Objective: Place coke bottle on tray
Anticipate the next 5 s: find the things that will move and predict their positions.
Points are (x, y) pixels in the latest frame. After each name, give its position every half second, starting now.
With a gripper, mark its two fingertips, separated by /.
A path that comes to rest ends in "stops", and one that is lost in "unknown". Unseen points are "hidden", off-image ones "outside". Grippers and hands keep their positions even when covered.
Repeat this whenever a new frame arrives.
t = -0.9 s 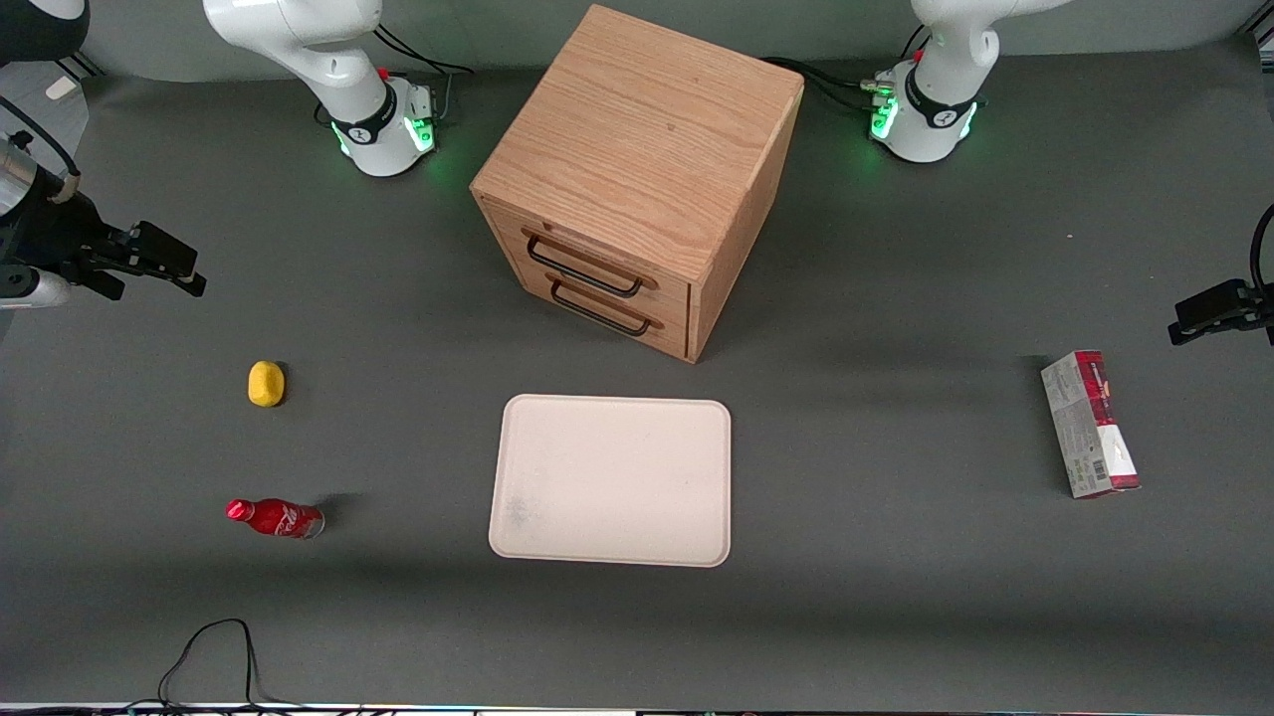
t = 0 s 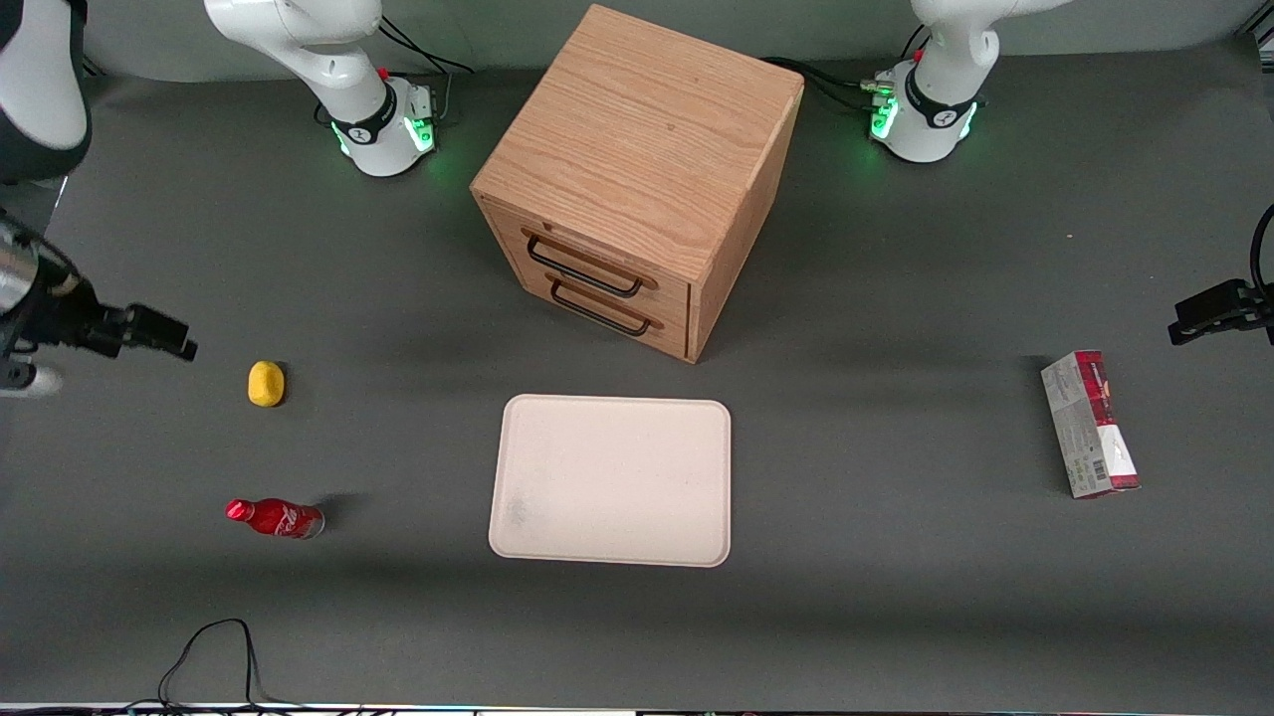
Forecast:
red coke bottle: (279, 517) (279, 517) (279, 517) (279, 517) (280, 517) (267, 510) (221, 471) (305, 400) (450, 416) (519, 427) (528, 436)
gripper: (122, 350)/(192, 353) (171, 467)/(235, 471) (195, 507)/(254, 512) (220, 516)/(276, 521) (246, 512)/(275, 514) (246, 514)/(268, 516) (178, 461)/(205, 461) (266, 381)/(297, 382) (431, 390)/(459, 391) (505, 420)/(528, 420) (508, 426)/(530, 425)

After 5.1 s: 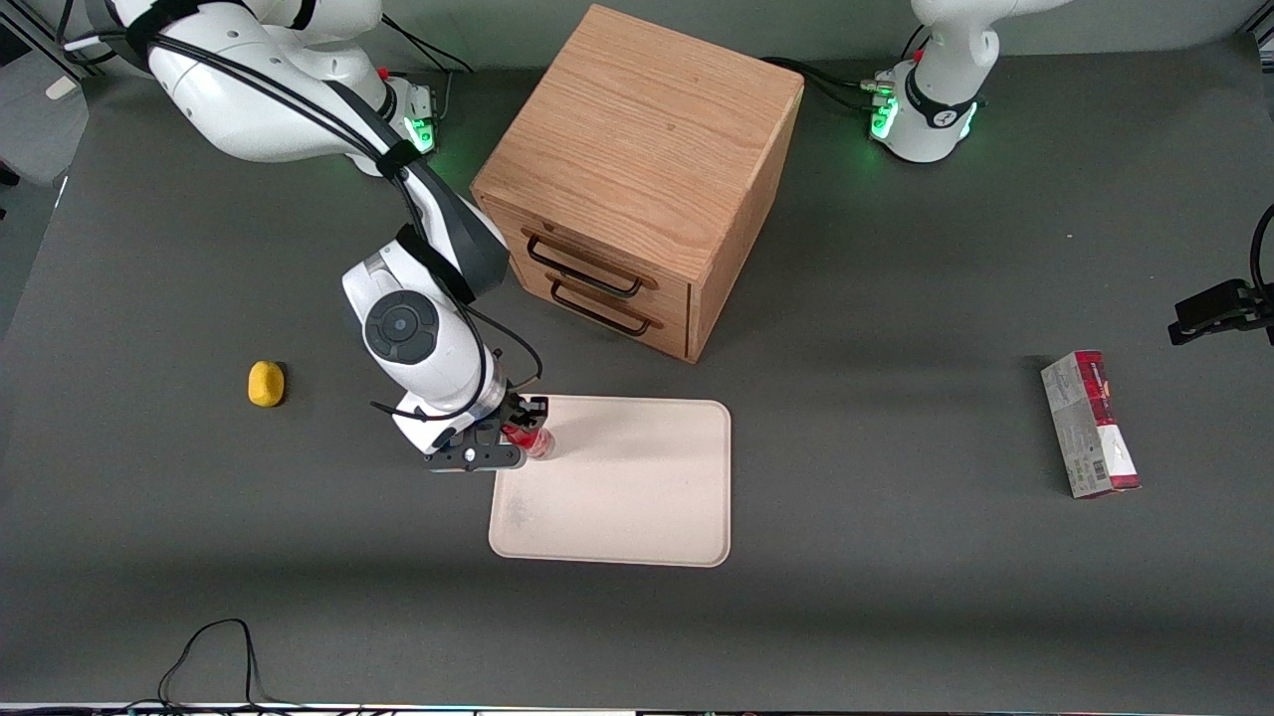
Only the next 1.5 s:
gripper: (506, 429)/(529, 428) (502, 437)/(524, 436) (483, 447)/(537, 445) (337, 419)/(408, 412)

